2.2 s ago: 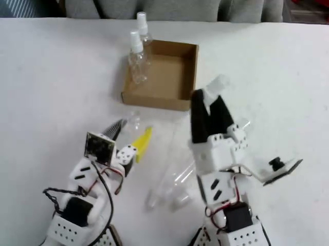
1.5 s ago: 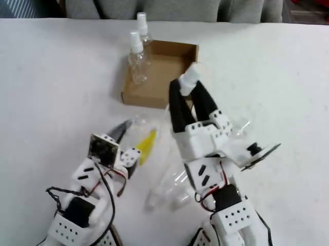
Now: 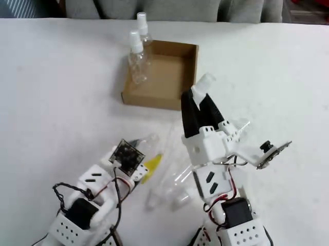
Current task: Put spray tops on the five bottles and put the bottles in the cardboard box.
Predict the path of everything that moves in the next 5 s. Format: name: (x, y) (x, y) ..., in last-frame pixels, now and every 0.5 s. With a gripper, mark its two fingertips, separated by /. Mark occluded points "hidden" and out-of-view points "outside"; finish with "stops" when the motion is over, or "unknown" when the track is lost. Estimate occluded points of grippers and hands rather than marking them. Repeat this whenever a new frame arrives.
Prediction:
white spray top: (201, 89) (200, 90) (197, 87) (193, 84) (189, 80) (186, 75) (185, 72) (186, 72) (188, 72) (184, 75) (184, 73)
right gripper: (188, 90)/(206, 93) (187, 90)/(206, 94) (184, 86)/(202, 90) (181, 82)/(199, 86) (178, 78)/(196, 81) (174, 73)/(193, 76) (172, 70)/(191, 73) (174, 70)/(193, 73) (177, 70)/(194, 74) (172, 73)/(189, 78) (172, 72)/(189, 76)

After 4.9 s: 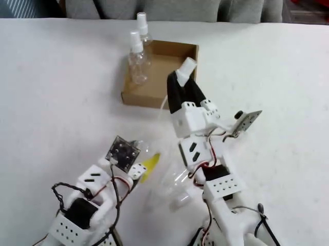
white spray top: (184, 73) (182, 72) (179, 71) (171, 83) (162, 94) (159, 106) (158, 121) (158, 130) (157, 131) (156, 131) (154, 131)
right gripper: (172, 72)/(190, 76) (170, 71)/(187, 76) (168, 70)/(185, 75) (159, 83)/(176, 85) (151, 96)/(168, 96) (149, 107)/(166, 106) (146, 121)/(168, 115) (144, 130)/(169, 120) (142, 132)/(169, 119) (139, 137)/(167, 122) (138, 144)/(166, 124)

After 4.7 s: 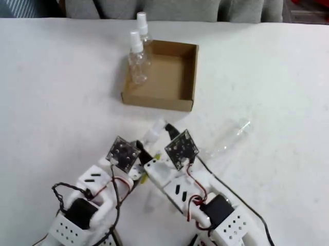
white spray top: (155, 132) (154, 131) (153, 129) (153, 128) (150, 119) (128, 106) (105, 93) (86, 86) (72, 88) (75, 92) (124, 95)
clear plastic bottle: (142, 151) (142, 151) (143, 150) (143, 149) (145, 145) (131, 128) (117, 111) (104, 100) (95, 97) (100, 99) (132, 118)
left gripper: (141, 141)/(160, 154) (141, 139)/(160, 152) (142, 138)/(160, 151) (142, 137)/(162, 149) (142, 133)/(164, 142) (121, 118)/(149, 123) (100, 104)/(134, 103) (83, 94)/(121, 89) (71, 93)/(110, 85) (77, 91)/(116, 89) (117, 105)/(151, 110)
right gripper: (137, 140)/(167, 124) (139, 147)/(165, 124) (138, 149)/(165, 122) (138, 146)/(174, 116) (142, 146)/(176, 114) (150, 140)/(188, 111) (158, 133)/(199, 108) (164, 128)/(206, 106) (167, 125)/(210, 104) (167, 125)/(206, 105) (178, 115)/(193, 107)

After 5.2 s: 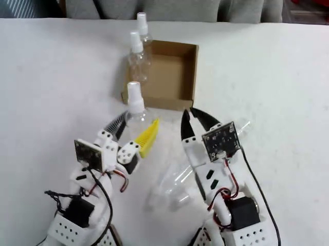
white spray top: (136, 98) (119, 90) (124, 70) (130, 50) (129, 45) (127, 46) (129, 50) (131, 54) (135, 62) stops
clear plastic bottle: (139, 126) (130, 113) (132, 94) (135, 76) (133, 71) (131, 71) (133, 74) (134, 77) (138, 84) stops
left gripper: (129, 110)/(158, 118) (114, 101)/(149, 105) (119, 84)/(152, 86) (123, 66)/(154, 68) (123, 62)/(151, 63) (122, 62)/(147, 62) (124, 66)/(148, 65) (125, 70)/(150, 69) (127, 75)/(158, 77) (127, 76)/(158, 80) (125, 88)/(157, 93)
right gripper: (186, 109)/(191, 107) (186, 111)/(191, 109) (184, 113)/(189, 111) (182, 115)/(187, 113) (181, 115)/(186, 114) (181, 115)/(186, 114) (181, 116)/(185, 115) stops

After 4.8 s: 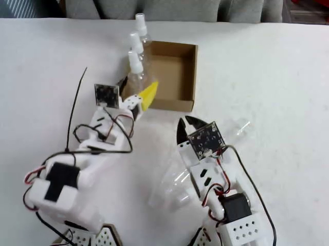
left gripper: (127, 76)/(158, 81) (122, 106)/(155, 110) (117, 125)/(151, 129) (109, 131)/(145, 137) (104, 141)/(139, 148) (104, 150)/(136, 158) (104, 150)/(129, 157) (103, 150)/(121, 156) (102, 150)/(113, 154) (104, 151)/(114, 155) (105, 151)/(114, 156)
right gripper: (181, 117)/(185, 116) (180, 119)/(184, 117) (180, 122)/(185, 120) (184, 127)/(189, 125) (192, 131)/(198, 129) (205, 136)/(210, 134) (202, 136)/(210, 133) (199, 135)/(210, 133) (197, 135)/(210, 132) (187, 161)/(194, 152) (178, 185)/(182, 170)

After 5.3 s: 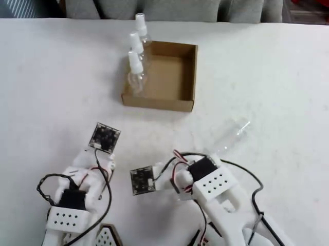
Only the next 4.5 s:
white spray top: (151, 191) (144, 189) stops
clear plastic bottle: hidden hidden (188, 154) (186, 152) (186, 150) hidden (186, 141) stops
right gripper: (177, 193)/(181, 178) (179, 176)/(184, 162) (180, 159)/(196, 152) (178, 152)/(196, 148) (175, 146)/(195, 143) (170, 159)/(188, 150) (178, 189)/(187, 174) (182, 202)/(188, 186) (184, 208)/(187, 192) (179, 193)/(186, 178)

